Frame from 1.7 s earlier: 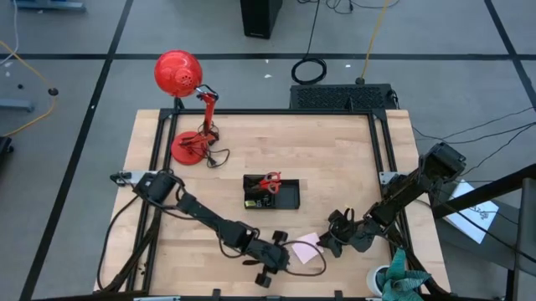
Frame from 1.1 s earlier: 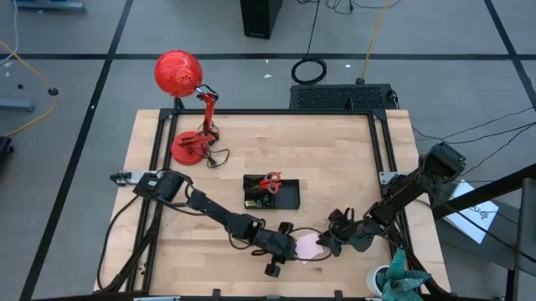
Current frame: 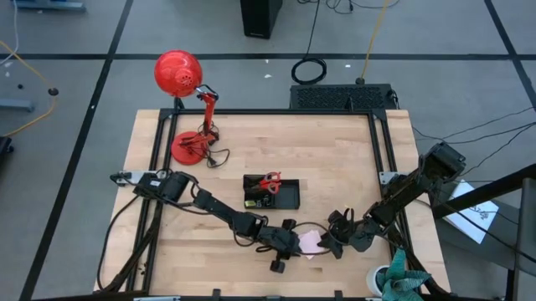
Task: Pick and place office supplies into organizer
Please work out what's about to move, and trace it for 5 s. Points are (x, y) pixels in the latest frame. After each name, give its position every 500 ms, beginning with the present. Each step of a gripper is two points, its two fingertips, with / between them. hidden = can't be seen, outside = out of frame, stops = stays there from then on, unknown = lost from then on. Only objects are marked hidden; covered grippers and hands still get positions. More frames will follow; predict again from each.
pink sticky note pad: (310, 244) (310, 242) (311, 240) (303, 234) (291, 212) (293, 196) (291, 190) stops
robot's left gripper: (301, 250)/(300, 254) (302, 248)/(301, 253) (303, 247)/(302, 252) (281, 267)/(279, 272) (280, 266)/(278, 271) stops
robot's right gripper: (318, 245)/(320, 239) (318, 243)/(320, 238) (318, 241)/(318, 241) (312, 239)/(312, 239) (298, 216)/(298, 216) (301, 194)/(301, 194) (293, 194)/(293, 194) stops

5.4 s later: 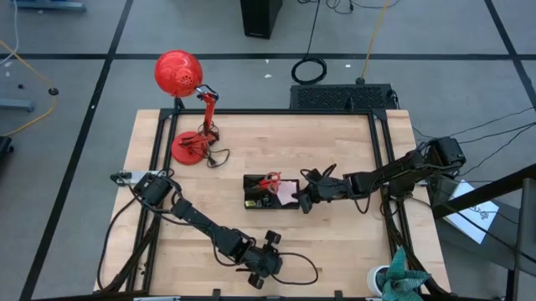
pink sticky note pad: (286, 193) (288, 201) (303, 218) (314, 241) (312, 241) (311, 237) (312, 240) (314, 242) (312, 239) (310, 224) (311, 211)
robot's left gripper: (281, 261)/(279, 266) (295, 258)/(293, 263) (297, 251)/(296, 257) (297, 248)/(297, 254) (300, 233)/(302, 254) (302, 233)/(302, 261) (305, 231)/(306, 246) (308, 247)/(307, 248) (307, 250)/(307, 250) (311, 222)/(311, 222) (312, 216)/(312, 216)
robot's right gripper: (292, 195)/(292, 195) (294, 205)/(294, 205) (310, 219)/(310, 219) (321, 241)/(321, 241) (318, 243)/(318, 243) (316, 238)/(316, 238) (313, 241)/(313, 241) (313, 243)/(313, 242) (321, 242)/(321, 235) (327, 237)/(332, 229) (317, 220)/(322, 213)

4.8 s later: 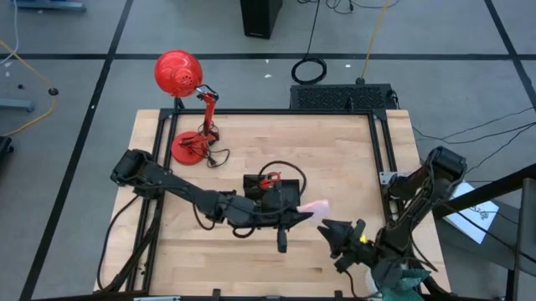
pink sticky note pad: (313, 209) (307, 213) (300, 218) (294, 222) (300, 219) (301, 219) (304, 216) (309, 217) (295, 202) (275, 202) (271, 209)
robot's left gripper: (314, 212)/(314, 212) (307, 223)/(307, 223) (294, 227)/(294, 228) (295, 225)/(295, 225) (299, 219)/(299, 220) (299, 222)/(299, 223) (301, 217)/(301, 218) (305, 218)/(305, 220) (276, 222)/(276, 229) (248, 222)/(248, 230) (236, 238)/(236, 246)
robot's right gripper: (319, 228)/(324, 222) (312, 227)/(316, 218) (311, 233)/(309, 226) (320, 241)/(315, 233) (314, 232)/(309, 218) (311, 228)/(305, 214) (312, 227)/(307, 213) (305, 220)/(304, 218) (298, 208)/(298, 208) (264, 202)/(264, 202) (271, 211)/(271, 211)

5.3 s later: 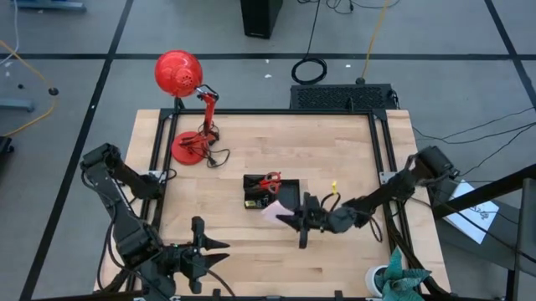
pink sticky note pad: (278, 214) (284, 212) (287, 203) (289, 193) (289, 190) (287, 193) stops
robot's right gripper: (276, 215)/(276, 215) (283, 214)/(283, 214) (286, 205)/(286, 205) (289, 193)/(289, 193) (289, 191)/(289, 191) (287, 194)/(287, 194) (283, 197)/(283, 197) (285, 200)/(285, 200) (283, 198)/(284, 192) (285, 192)/(286, 185) (285, 197)/(285, 191)

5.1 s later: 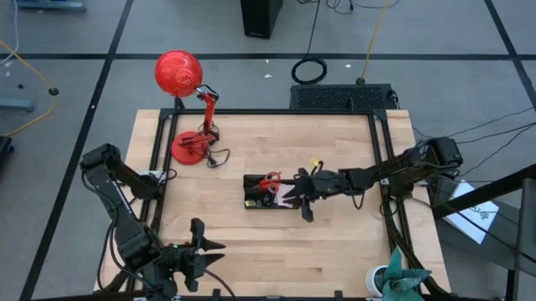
robot's left gripper: (226, 247)/(225, 255) (234, 233)/(233, 240) (264, 215)/(263, 216) (257, 179)/(257, 180) (236, 165)/(236, 166) (232, 146)/(232, 146) (210, 178)/(210, 178) (205, 193)/(205, 193) (208, 186)/(208, 186) (208, 192)/(208, 192) (211, 186)/(211, 188)
robot's right gripper: (283, 200)/(283, 196) (281, 212)/(281, 212) (291, 197)/(291, 197) (295, 174)/(295, 174) (309, 169)/(309, 169) (326, 161)/(326, 161) (331, 182)/(331, 182) (338, 182)/(338, 182) (334, 182)/(334, 182) stops

